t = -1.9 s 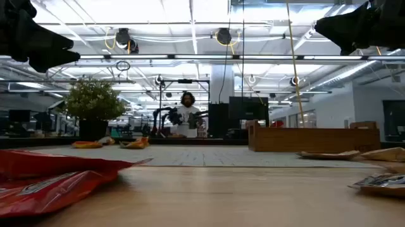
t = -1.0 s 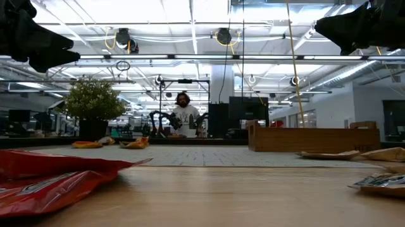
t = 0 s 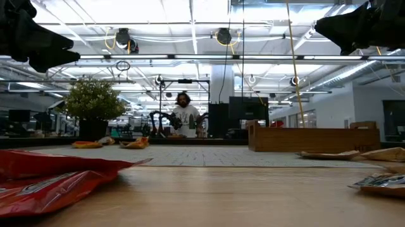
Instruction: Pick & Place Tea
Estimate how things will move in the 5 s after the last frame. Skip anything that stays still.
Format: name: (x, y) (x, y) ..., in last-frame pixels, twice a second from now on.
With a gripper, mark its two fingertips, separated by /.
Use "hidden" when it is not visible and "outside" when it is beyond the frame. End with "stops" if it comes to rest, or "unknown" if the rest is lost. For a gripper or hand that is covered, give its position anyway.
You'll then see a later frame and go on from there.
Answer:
robot's left gripper: (83, 54)/(76, 42) (83, 54)/(76, 42) (83, 54)/(76, 42) (83, 54)/(76, 42) (81, 56)/(83, 57) (79, 58)/(84, 58) (83, 64)/(86, 48) (77, 69)/(86, 55) (102, 77)/(103, 77) (111, 114)/(111, 114) (108, 140)/(108, 140)

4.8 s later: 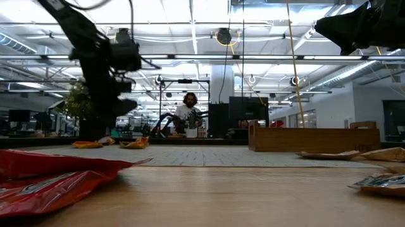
yellow tea packet: (106, 141) (109, 141) (113, 141) (120, 142) (128, 142) (133, 143) (132, 143) (132, 143) (132, 143) (163, 110) (239, 59)
yellow tea packet: (87, 144) (87, 144) (87, 144) (90, 145) (93, 145) stops
yellow tea packet: (134, 144) (134, 144) (135, 144) (141, 145) (148, 145) (153, 146) stops
yellow tea packet: (139, 144) (141, 144) (142, 144) (150, 144) (160, 145) (166, 145) stops
wooden box with handles: (314, 138) (314, 138) (314, 138) (320, 138) (327, 139) (332, 139) stops
grey woven placemat: (193, 154) (193, 154) (193, 154) (201, 156) (211, 157) (216, 158) stops
tan tea packet: (329, 155) (329, 155) (329, 155) (344, 156) (363, 157) (374, 158) stops
robot's left gripper: (114, 132)/(114, 132) (105, 143)/(105, 143) (107, 152)/(107, 152) (125, 150)/(125, 150) (129, 141)/(129, 142) (135, 139)/(144, 140) (135, 135)/(147, 138) (133, 146)/(144, 151) (129, 148)/(133, 150) (154, 117)/(154, 118) (245, 65)/(246, 65)

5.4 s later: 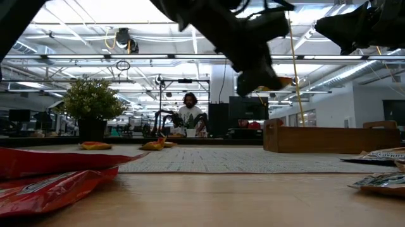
yellow tea packet: (273, 84) (256, 70) (209, 58) (179, 61) (186, 62) (199, 62) (211, 63) (228, 67) (250, 76) (272, 86) (288, 98)
robot's left gripper: (283, 86)/(283, 86) (253, 70)/(253, 71) (214, 56)/(214, 57) (174, 75)/(175, 75) (197, 67)/(196, 68) (219, 61)/(219, 62) (216, 66)/(216, 67) (215, 68)/(214, 70) (216, 63)/(216, 69) (226, 65)/(226, 71) (220, 25)/(218, 21)
robot's right gripper: (317, 32)/(315, 35) (317, 32)/(315, 36) (317, 32)/(315, 35) (317, 31)/(315, 35) (292, 60)/(293, 63) (236, 70)/(239, 74) (225, 52)/(226, 65) (216, 52)/(218, 61) (219, 53)/(219, 53) (260, 55)/(260, 55) (293, 85)/(293, 85)

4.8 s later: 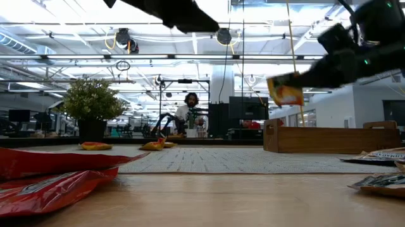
yellow tea packet: (285, 91) (291, 109) (294, 112) (294, 106) (294, 101) (291, 112) (286, 122) (285, 134) (285, 136) hidden hidden
robot's left gripper: (221, 26)/(219, 23) (221, 22)/(219, 17) (221, 23)/(219, 18) (218, 32)/(216, 28) (217, 34)/(215, 30) (217, 34)/(215, 30) (217, 34)/(215, 30) (216, 36)/(214, 32) stops
robot's right gripper: (288, 79)/(288, 79) (293, 87)/(293, 87) (289, 101)/(289, 101) (292, 95)/(292, 95) (290, 90)/(290, 90) (279, 111)/(279, 111) (278, 113)/(278, 113) (273, 107)/(275, 107) (272, 101)/(271, 101) (284, 132)/(284, 132) (295, 151)/(295, 151)

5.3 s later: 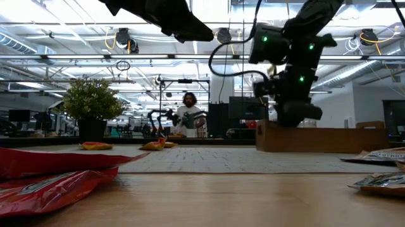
wooden box with handles: (322, 139) (321, 139) (316, 139) (311, 139) stops
robot's left gripper: (215, 39)/(213, 35) (214, 39)/(212, 36) (214, 39)/(213, 36) (214, 42)/(212, 39) (214, 42)/(212, 38) (214, 42)/(212, 39) (214, 42)/(212, 39) (214, 42)/(212, 39) outside (159, 6)/outside (146, 26)/(138, 20)
robot's right gripper: (281, 136)/(281, 136) (276, 132)/(276, 132) (283, 140)/(283, 140) (287, 145)/(287, 145) (283, 152)/(283, 152) (269, 141)/(269, 141) (263, 135)/(263, 135) (257, 104)/(257, 104) (257, 94)/(257, 94) (255, 93)/(255, 93) (262, 70)/(262, 70)

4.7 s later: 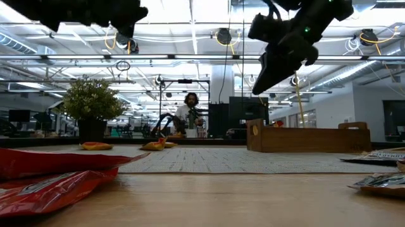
yellow tea packet: (96, 146) (96, 146) (96, 146) (96, 146) (96, 146) (96, 146) (102, 146) (151, 109) (199, 71) (227, 61) (234, 64)
robot's left gripper: (150, 14)/(142, 7) (148, 29)/(142, 22) (151, 53)/(151, 49) (138, 93)/(140, 90) (101, 130)/(100, 130) (92, 150)/(91, 152) (92, 155)/(91, 157) (118, 126)/(118, 127) (203, 55)/(203, 55) (229, 70)/(229, 70) (230, 72)/(230, 72)
robot's right gripper: (254, 90)/(254, 90) (270, 56)/(270, 56) (285, 74)/(285, 74) (291, 78)/(291, 78) (290, 76)/(290, 76) (290, 76)/(290, 76) (290, 76)/(290, 76) (289, 72)/(289, 72) (272, 59)/(273, 62) (253, 54)/(255, 65) (245, 51)/(246, 61)

